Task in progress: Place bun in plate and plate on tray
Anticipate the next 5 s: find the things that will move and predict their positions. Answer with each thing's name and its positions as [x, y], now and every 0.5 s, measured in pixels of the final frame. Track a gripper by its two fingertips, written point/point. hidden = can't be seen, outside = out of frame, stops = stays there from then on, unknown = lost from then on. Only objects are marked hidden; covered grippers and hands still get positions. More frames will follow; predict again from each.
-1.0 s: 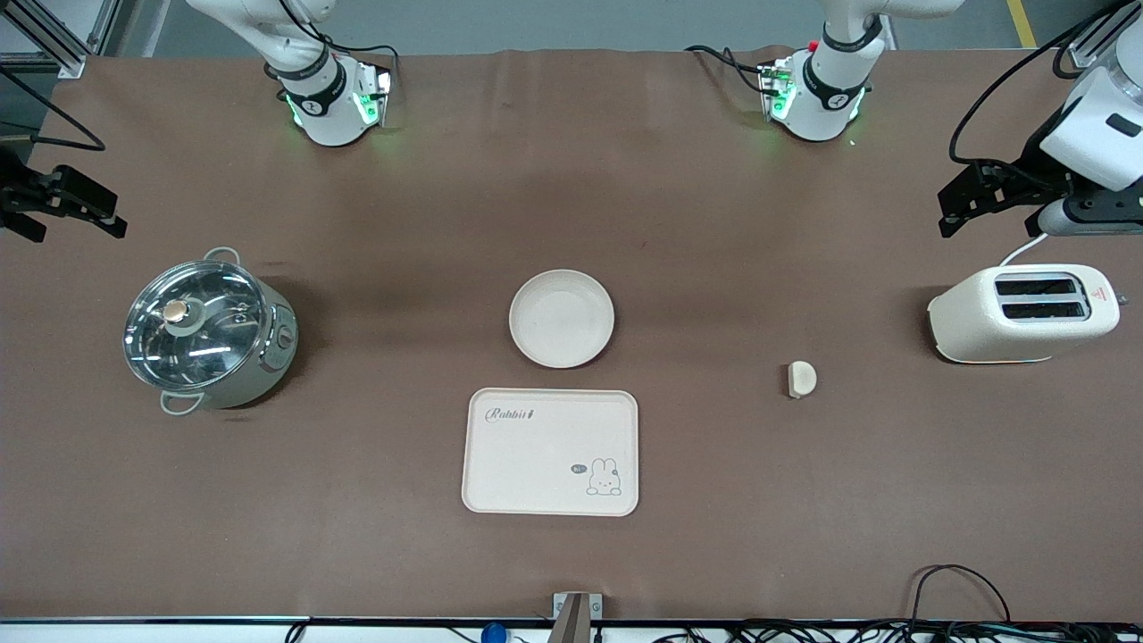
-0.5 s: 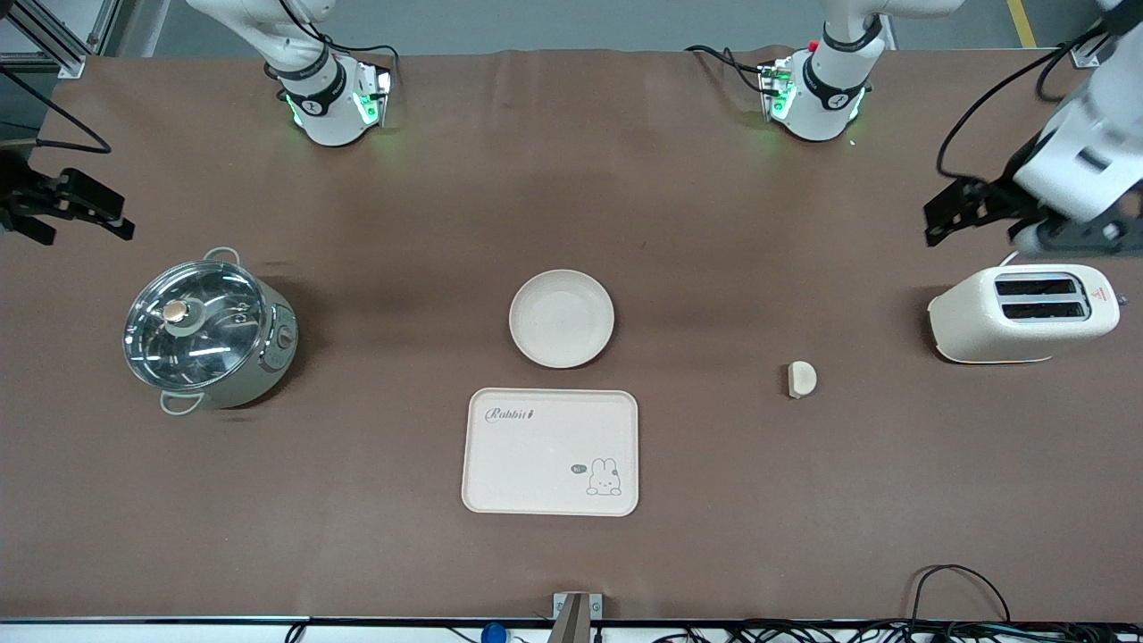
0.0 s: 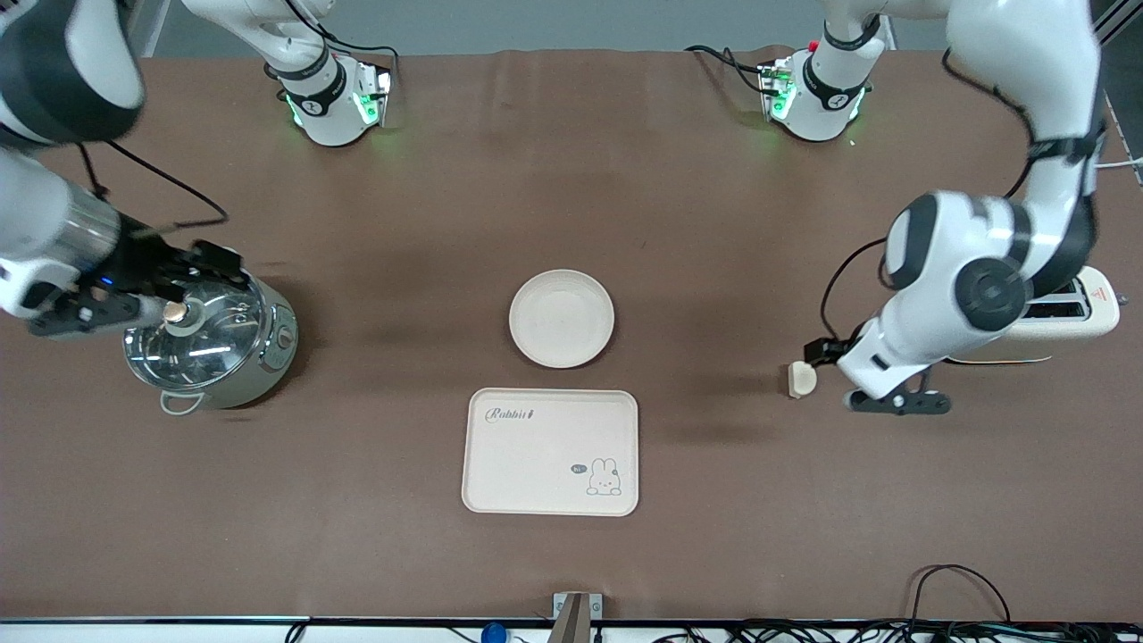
small white bun: [802, 379] [802, 379] [798, 380] [791, 382] hidden hidden hidden [593, 332] [589, 346] [585, 371] [580, 403]
round cream plate: [561, 318] [561, 318] [561, 318] [561, 318] [561, 318] [561, 318] [561, 318] [564, 322] [562, 333] [557, 359] [551, 393]
robot's left gripper: [815, 364]/[871, 366] [785, 374]/[833, 375] [790, 374]/[810, 375] [737, 357]/[740, 357] [617, 316]/[620, 316] [581, 324]/[592, 318] [567, 331]/[599, 317] [670, 384]/[722, 374] [807, 376]/[869, 377] [916, 284]/[992, 285] [931, 219]/[1008, 219]
robot's right gripper: [186, 296]/[245, 285] [311, 324]/[364, 319] [404, 314]/[451, 315] [436, 314]/[480, 316] [469, 308]/[510, 311] [482, 317]/[513, 319] [503, 316]/[523, 318] [516, 318]/[518, 318] [510, 326]/[512, 326] [508, 343]/[510, 343] [486, 408]/[488, 408]

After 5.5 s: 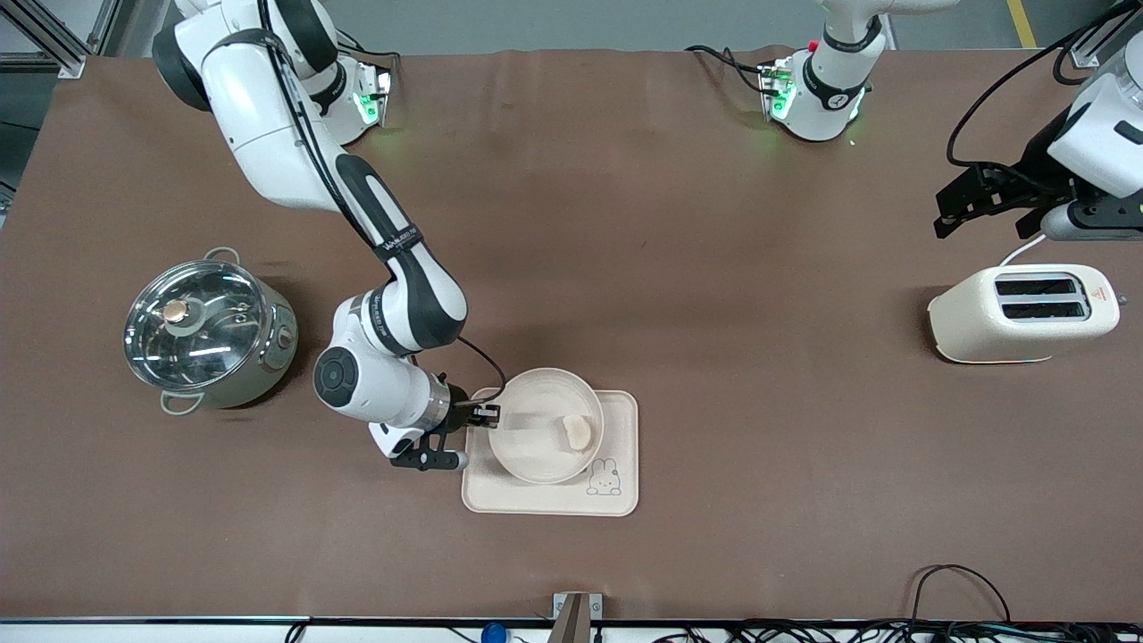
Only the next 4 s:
small white bun: [575, 432] [575, 423] [578, 448] stops
round cream plate: [545, 425] [543, 421] [548, 442] stops
robot's right gripper: [492, 423]/[494, 423] [491, 424]/[493, 424] [494, 442]/[496, 442] [495, 450]/[497, 450] [495, 448]/[497, 448] [487, 449]/[507, 448] [459, 435]/[505, 432] [313, 409]/[366, 413] [126, 301]/[189, 308]

